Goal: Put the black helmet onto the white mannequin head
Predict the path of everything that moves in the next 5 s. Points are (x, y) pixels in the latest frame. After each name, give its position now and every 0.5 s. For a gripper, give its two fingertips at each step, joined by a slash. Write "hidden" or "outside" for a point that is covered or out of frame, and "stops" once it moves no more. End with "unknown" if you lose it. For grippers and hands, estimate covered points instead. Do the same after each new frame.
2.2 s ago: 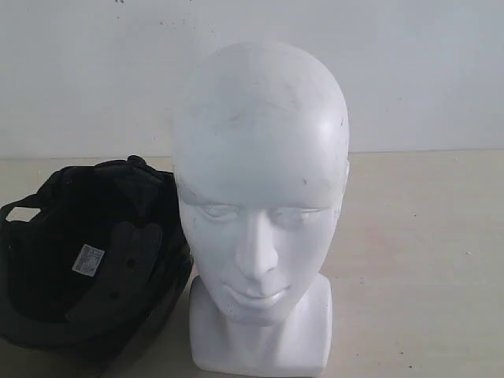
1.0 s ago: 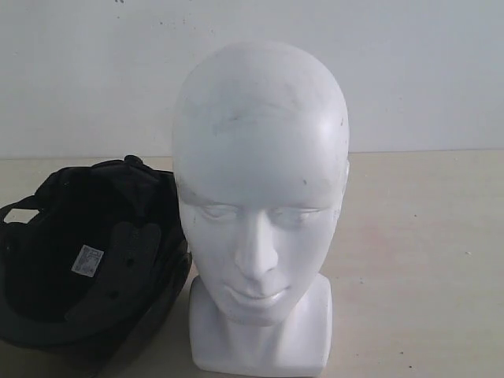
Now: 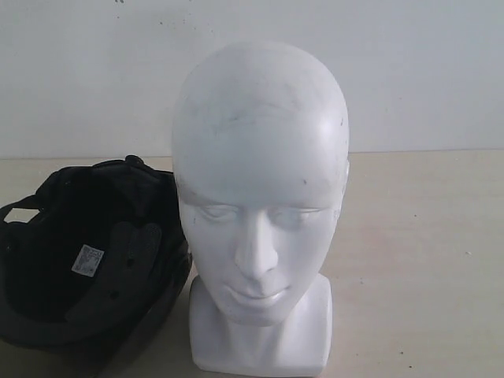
black helmet with tinted visor: (89, 262) (89, 262) (89, 262) (89, 262) (89, 262) (87, 262) (85, 261) (81, 258) (77, 253) (47, 257) (43, 208)
left gripper: outside (118, 276)/(109, 230) (165, 283)/(142, 235) (184, 264)/(154, 230) (197, 264)/(167, 230) (194, 259)/(169, 233) (191, 254)/(172, 236) (184, 242)/(170, 229) (178, 228)/(167, 219) (139, 226)/(130, 217) (129, 171)/(119, 162)

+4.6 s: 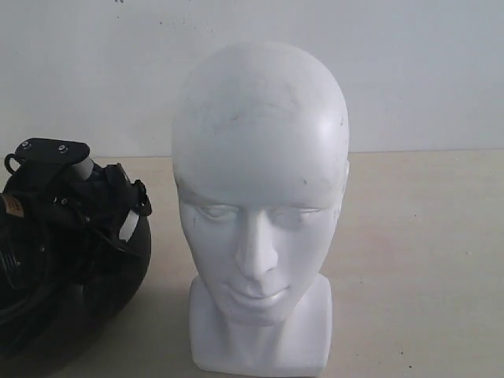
black helmet with tinted visor: (43, 257) (43, 195) (8, 79) (12, 51) (16, 22) (49, 0) (197, 0) (345, 0) (443, 15) (469, 51) (417, 79)
left gripper: (134, 225)/(124, 216) (128, 158)/(118, 148) (59, 20)/(47, 9) outside outside outside outside outside outside outside (272, 0)/(256, 0)

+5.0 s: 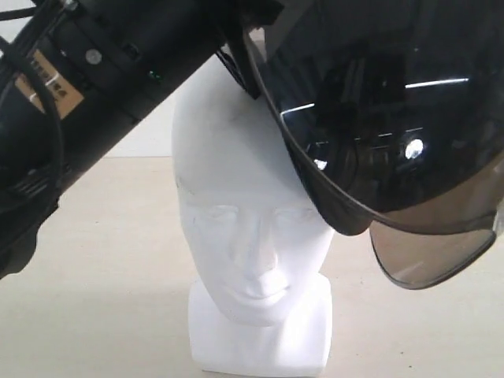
black helmet with tinted visor: (417, 79) (378, 88) (361, 88) (343, 87) (318, 83) (303, 105) (281, 141) (266, 151) (265, 155) stops
left gripper: (272, 0)/(256, 0) (236, 0)/(220, 0) (219, 0)/(205, 0) (199, 0)/(188, 0) (174, 0)/(172, 2) (171, 6)/(180, 14) (156, 38)/(167, 52) (127, 83)/(138, 96) (89, 149)/(97, 164) (73, 169)/(79, 187) (72, 119)/(79, 141)
right gripper: outside outside outside outside outside outside outside (327, 0)/(335, 0) (317, 1)/(325, 1) (302, 0)/(310, 0) (287, 0)/(295, 0)

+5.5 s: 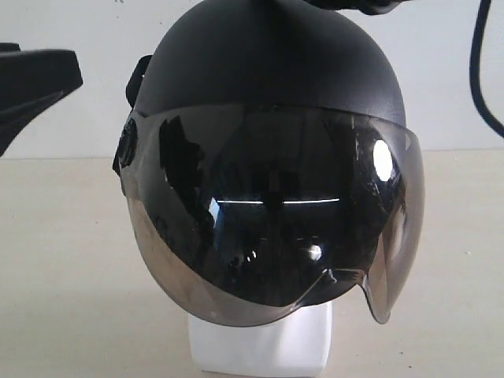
left gripper: (74, 55)/(80, 80) (63, 102)/(67, 126) (101, 98)/(102, 120) (143, 82)/(142, 93) (142, 109)/(139, 111) (140, 136)/(137, 129) (138, 159)/(135, 144) (135, 165)/(133, 150) (132, 171)/(131, 156) outside outside

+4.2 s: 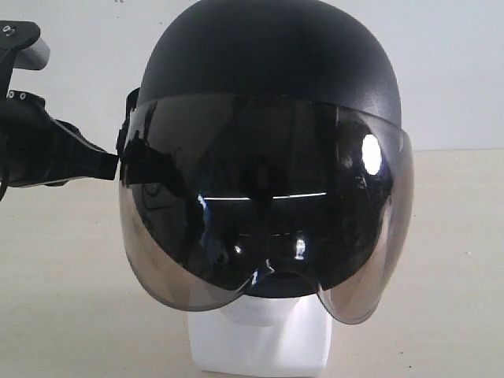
black helmet with tinted visor: (266, 154) (266, 154) (266, 154) (265, 154) (265, 156) (264, 160) (262, 163) (263, 163) (269, 163) (265, 165) (254, 163)
left gripper: (117, 173)/(117, 158) outside outside outside outside outside outside outside outside (132, 118)/(134, 99) (119, 151)/(119, 130)
right gripper: outside outside outside outside (340, 44)/(355, 75) (279, 106)/(295, 132) (302, 99)/(318, 127) (358, 37)/(371, 67) (368, 67)/(377, 96) (372, 96)/(376, 126) (362, 71)/(367, 101)

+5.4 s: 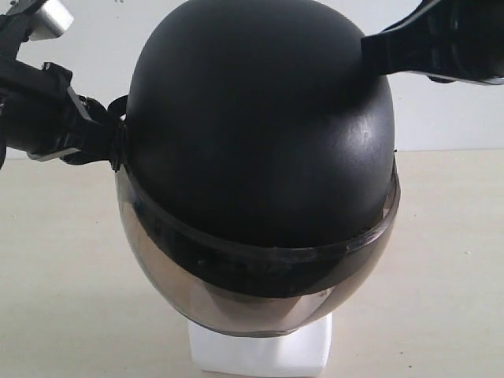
left gripper: (121, 151)/(121, 129) (129, 133)/(130, 112) (100, 78)/(102, 61) (58, 32)/(60, 11) outside outside outside outside outside outside outside
right gripper: (361, 39)/(366, 72) (367, 25)/(372, 59) (377, 2)/(383, 31) outside outside outside outside outside outside outside outside

